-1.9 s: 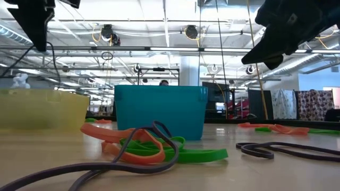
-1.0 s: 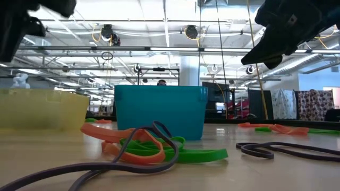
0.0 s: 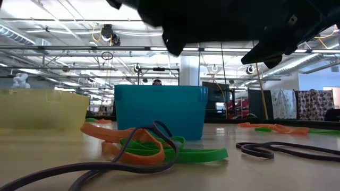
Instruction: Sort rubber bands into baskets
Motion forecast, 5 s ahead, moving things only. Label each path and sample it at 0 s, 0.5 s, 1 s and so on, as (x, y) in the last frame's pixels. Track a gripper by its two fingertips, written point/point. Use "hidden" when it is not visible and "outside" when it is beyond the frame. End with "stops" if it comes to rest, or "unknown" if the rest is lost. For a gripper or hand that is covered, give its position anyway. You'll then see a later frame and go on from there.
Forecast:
dark purple rubber band: (289, 151) (288, 151) (288, 152) (287, 151) (287, 150) (290, 152) (290, 152) (290, 152) (287, 149) (280, 138) (274, 126)
robot's left gripper: (267, 35)/(283, 16) (277, 121)/(295, 122) (276, 136)/(294, 142) (255, 138)/(268, 145) (269, 142)/(270, 142) (293, 41)/(293, 40) (280, 51)/(282, 51) (285, 135)/(307, 156) (284, 146)/(319, 158) (285, 150)/(290, 152) (283, 22)/(283, 22)

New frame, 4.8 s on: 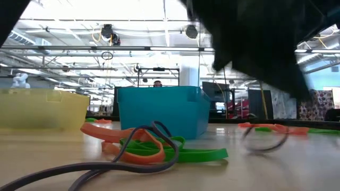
dark purple rubber band: (274, 126) hidden hidden hidden (29, 91) hidden hidden hidden hidden hidden hidden
blue plastic basket: (164, 112) (164, 112) (164, 112) (164, 112) (164, 112) (164, 112) (164, 112) (166, 112) (170, 113) (173, 113) (173, 113)
robot's left gripper: (313, 91)/(313, 91) (177, 2)/(177, 2) (104, 28)/(104, 28) (47, 68)/(47, 68) (38, 81)/(36, 82) (28, 81)/(22, 84) (102, 67)/(100, 66) (108, 113)/(105, 117) (123, 114)/(120, 118) (122, 114)/(120, 118) (96, 79)/(89, 79)
robot's right gripper: (242, 62)/(242, 62) (242, 63)/(242, 63) (242, 63)/(242, 63) (242, 63)/(242, 63) (242, 63)/(242, 63) (242, 63)/(242, 63) (239, 84)/(239, 84) (215, 100)/(215, 100) (210, 103)/(210, 103) (210, 104)/(210, 104) (224, 78)/(224, 78)

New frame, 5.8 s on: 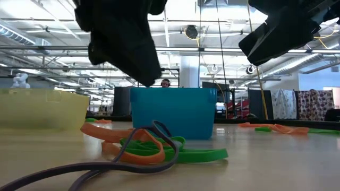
dark purple rubber band: (96, 161) (95, 164) (93, 164) (130, 106) (133, 90) (132, 125) (137, 142) (137, 142) (137, 142) (139, 141) (152, 63)
blue plastic basket: (173, 113) (186, 113) (198, 113) stops
orange rubber band: (123, 143) (124, 143) (125, 142) (139, 81) (138, 78) (144, 121) (151, 138) (151, 138) (151, 138) (154, 137) (162, 123)
green rubber band: (152, 145) (152, 146) (152, 146) (160, 80) (153, 81) (159, 131) (168, 149) stops
green rubber band: (182, 154) (182, 154) (183, 152) (189, 151) (192, 151) stops
robot's left gripper: (151, 85)/(157, 78) (159, 132)/(166, 127) (160, 147)/(164, 144) (187, 53)/(187, 52) (150, 44)/(150, 42) (150, 59)/(150, 51) (152, 111)/(152, 111) (146, 134)/(146, 137) (149, 134)/(149, 137) (156, 123)/(156, 123) (163, 1)/(163, 1)

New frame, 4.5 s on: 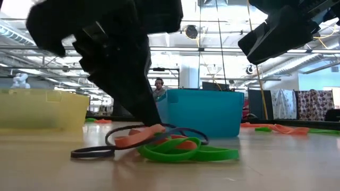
dark purple rubber band: (139, 141) (152, 63) (112, 21) (67, 28) (46, 67) (29, 90) hidden hidden hidden hidden hidden
blue plastic basket: (200, 113) (200, 113) (200, 113) (200, 113) (198, 108) (180, 112) (180, 112) (180, 112) (180, 113) (182, 113) (184, 113)
orange rubber band: (154, 137) (162, 123) (173, 129) (179, 138) stops
robot's left gripper: (156, 123)/(156, 123) (163, 1)/(163, 1) outside (84, 21)/(84, 21) (55, 57)/(55, 57) (37, 73)/(37, 73) (43, 74)/(41, 77) (113, 72)/(114, 71) (135, 110)/(137, 113) (147, 109)/(150, 111) (132, 107)/(134, 108)
robot's right gripper: (249, 60)/(249, 60) (249, 60)/(249, 60) (248, 60)/(248, 60) (227, 68)/(227, 68) (225, 98)/(225, 98) (222, 109)/(222, 109) (222, 105)/(222, 105) (219, 101)/(219, 101) (220, 102)/(220, 102) (220, 102)/(220, 102) (217, 103)/(217, 103)

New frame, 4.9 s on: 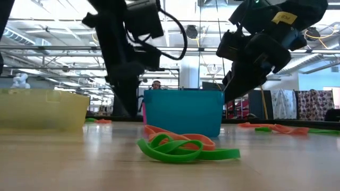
robot's left gripper: (132, 114)/(133, 116) (142, 79)/(143, 81) (148, 101)/(150, 103) (152, 103)/(155, 105) (154, 103)/(157, 105) (138, 74)/(140, 73) (44, 24)/(34, 12) outside outside outside outside
robot's right gripper: (219, 104)/(219, 104) (210, 105)/(210, 105) (210, 105)/(210, 105) (211, 106)/(211, 106) (211, 106)/(211, 106) (212, 103)/(212, 103) (214, 68)/(214, 68) (216, 67)/(216, 67) (216, 68)/(216, 68) (229, 50)/(229, 50) outside

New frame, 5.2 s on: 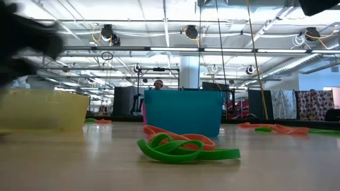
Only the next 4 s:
dark purple rubber band: (2, 133) (19, 95) (36, 58) (47, 62) (51, 69) (34, 86) hidden hidden hidden
robot's left gripper: outside (28, 37)/(27, 36) (54, 22)/(54, 22) (77, 16)/(77, 16) (49, 45)/(49, 45) (41, 68)/(40, 68) (55, 67)/(54, 69) (100, 12)/(102, 14) (87, 33)/(87, 34)
robot's right gripper: outside outside outside outside outside (267, 19)/(267, 19) (247, 25)/(247, 25) (222, 10)/(222, 10) (144, 28)/(144, 28)

